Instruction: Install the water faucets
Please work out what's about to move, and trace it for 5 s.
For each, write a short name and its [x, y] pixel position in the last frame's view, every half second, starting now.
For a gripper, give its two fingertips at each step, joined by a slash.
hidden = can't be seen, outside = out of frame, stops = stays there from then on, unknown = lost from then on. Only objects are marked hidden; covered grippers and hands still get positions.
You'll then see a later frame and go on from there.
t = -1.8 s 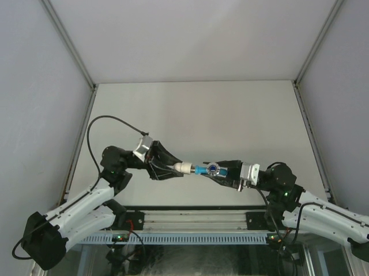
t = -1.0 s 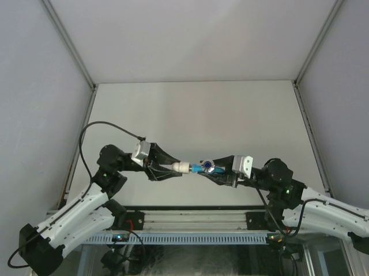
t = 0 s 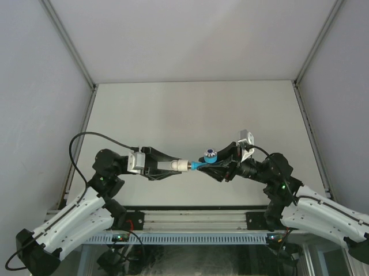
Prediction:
blue faucet with chrome knob: [206, 162] [205, 159] [204, 162] [204, 161] [205, 159] [207, 156] [207, 156] [208, 156] [208, 159] [211, 168] [210, 179]
white pipe elbow fitting: [179, 165] [179, 163] [180, 166] [181, 166] [181, 163] [182, 160] [183, 160] [183, 161] [184, 164] [182, 168] [185, 173]
robot's left gripper: [183, 162]/[183, 171] [182, 159]/[183, 169] [183, 162]/[184, 171] [182, 161]/[183, 170] [181, 157]/[183, 165] [182, 155]/[184, 163] [183, 155]/[185, 163] [183, 153]/[185, 161] [184, 157]/[187, 165] [184, 162]/[185, 171] [186, 171]/[185, 180]
robot's right gripper: [197, 167]/[198, 160] [196, 163]/[197, 159] [194, 165]/[197, 163] [195, 165]/[198, 163] [195, 161]/[198, 161] [197, 159]/[199, 159] [198, 158]/[200, 159] [198, 157]/[201, 159] [199, 160]/[202, 159] [203, 170]/[205, 163] [207, 179]/[207, 171]

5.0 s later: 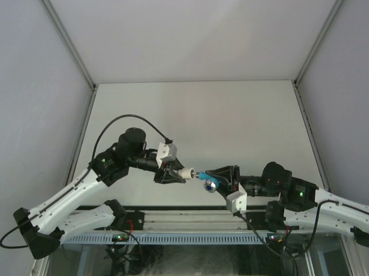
blue faucet with chrome knob: [210, 181] [212, 182] [210, 187] [211, 193] [208, 194] [205, 194] [204, 193] [202, 191] [201, 186] [201, 181] [202, 181]
white pipe elbow fitting: [186, 174] [186, 175] [186, 180] [185, 183] [183, 186] [183, 187] [181, 187] [181, 185] [180, 181] [179, 176] [178, 176]
robot's left gripper: [187, 173]/[186, 181] [188, 177]/[186, 184] [188, 183]/[185, 189] [185, 188]/[182, 193] [183, 190]/[180, 195] [183, 191]/[180, 195] [182, 192]/[179, 196] [182, 187]/[179, 193] [181, 183]/[179, 189] [179, 175]/[178, 183] [179, 173]/[177, 182]
robot's right gripper: [205, 180]/[205, 173] [206, 181]/[205, 175] [204, 188]/[203, 182] [204, 190]/[203, 185] [202, 191]/[200, 186] [199, 192]/[197, 187] [197, 192]/[195, 186] [197, 191]/[195, 184] [195, 188]/[194, 180] [193, 183]/[193, 175] [193, 185]/[193, 176]

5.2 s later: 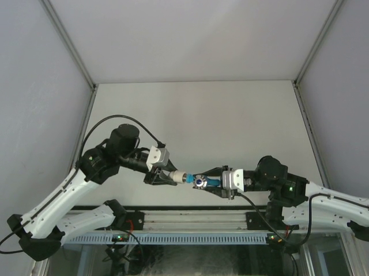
blue faucet with chrome knob: [202, 181] [199, 177] [196, 171] [195, 163] [197, 156] [199, 154] [199, 155] [197, 158] [195, 163] [196, 171] [195, 173]
white pipe elbow fitting: [178, 176] [175, 174] [173, 171] [172, 166] [174, 159] [175, 156] [175, 158] [174, 161] [172, 166] [173, 171] [172, 172]
robot's left gripper: [179, 174]/[177, 183] [177, 171]/[176, 181] [176, 167]/[175, 177] [175, 160]/[175, 170] [174, 153]/[176, 162] [173, 150]/[176, 158] [173, 150]/[175, 158] [171, 155]/[174, 163] [171, 160]/[172, 169] [174, 168]/[174, 177] [172, 166]/[172, 175]
robot's right gripper: [193, 186]/[193, 177] [190, 183]/[190, 174] [188, 178]/[190, 169] [188, 168]/[189, 161] [189, 157]/[192, 154] [191, 153]/[193, 154] [193, 146]/[198, 152] [199, 151]/[209, 147] [209, 176]/[216, 151] [201, 176]/[201, 160] [198, 176]/[198, 170]

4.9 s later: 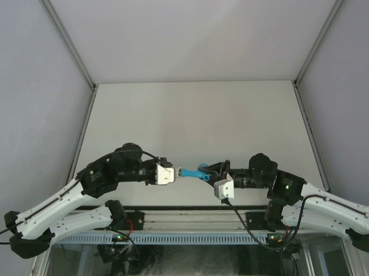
blue faucet with chrome knob: [196, 172] [192, 173] [190, 168] [191, 162] [193, 169] [193, 175] [193, 181] [192, 184] [191, 168] [195, 155] [196, 155]
white pipe elbow fitting: [173, 172] [169, 170] [167, 163] [168, 158] [170, 164] [171, 169] [172, 173] [171, 175] [170, 166] [174, 158] [174, 159]
robot's left gripper: [173, 167]/[173, 176] [169, 165]/[170, 174] [167, 157]/[169, 166] [167, 152]/[169, 160] [168, 157]/[170, 165] [170, 167]/[171, 176] [171, 169]/[171, 178] [171, 172]/[170, 181] [170, 163]/[171, 172] [173, 152]/[175, 160] [172, 153]/[175, 161]
robot's right gripper: [199, 175]/[198, 170] [195, 177]/[195, 171] [190, 170]/[192, 165] [191, 161]/[195, 159] [198, 169]/[205, 151] [204, 187]/[205, 163] [201, 180]/[198, 165] [197, 182]/[196, 178] [194, 175]/[195, 170] [199, 161]/[201, 159] [202, 167]/[210, 155]

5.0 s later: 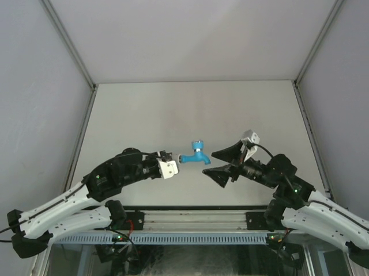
blue faucet with chrome knob: [196, 155] [196, 167] [198, 170] [197, 172] [196, 164] [195, 160] [195, 164] [196, 171] [195, 175] stops
white pipe elbow fitting: [174, 159] [173, 170] [176, 173] [174, 172] [174, 162] [174, 159] [173, 161] [173, 167] stops
robot's left gripper: [172, 154]/[174, 163] [172, 167]/[173, 176] [175, 170]/[175, 179] [173, 168]/[174, 177] [173, 160]/[175, 168] [172, 151]/[175, 159] [171, 159]/[173, 167] [172, 164]/[173, 172] [173, 167]/[174, 175] [171, 167]/[172, 176] [170, 161]/[171, 169]
robot's right gripper: [204, 169]/[212, 153] [207, 179]/[208, 158] [202, 173]/[200, 159] [200, 174]/[200, 169] [198, 169]/[201, 165] [198, 161]/[205, 158] [208, 175]/[216, 151] [207, 175]/[207, 158] [201, 174]/[200, 168] [200, 179]/[200, 174] [198, 180]/[199, 174]

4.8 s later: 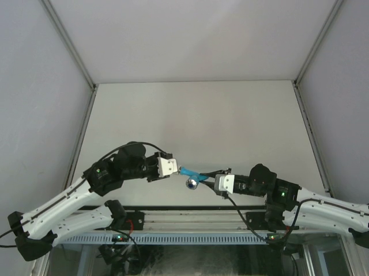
blue faucet with chrome knob: [194, 178] [194, 174] [194, 168] [195, 165] [195, 166] [198, 167] [200, 161] [201, 158] stops
white pipe elbow fitting: [174, 169] [176, 166] [176, 163] [177, 163] [182, 171] [193, 178] [196, 175] [197, 173] [196, 171] [193, 169] [188, 168]
robot's left gripper: [170, 163]/[171, 171] [172, 159]/[174, 167] [173, 159]/[175, 167] [175, 159]/[177, 167] [180, 167]/[181, 177] [184, 161]/[186, 175] [186, 159]/[191, 176] [190, 156]/[194, 177] [195, 158]/[197, 178] [199, 160]/[199, 177] [196, 167]/[197, 176]
robot's right gripper: [199, 181]/[199, 175] [193, 181]/[196, 171] [193, 175]/[195, 169] [194, 171]/[196, 165] [194, 170]/[196, 165] [196, 170]/[198, 165] [198, 163]/[200, 158] [197, 160]/[199, 155] [198, 158]/[200, 153] [196, 159]/[198, 153] [196, 162]/[198, 155]

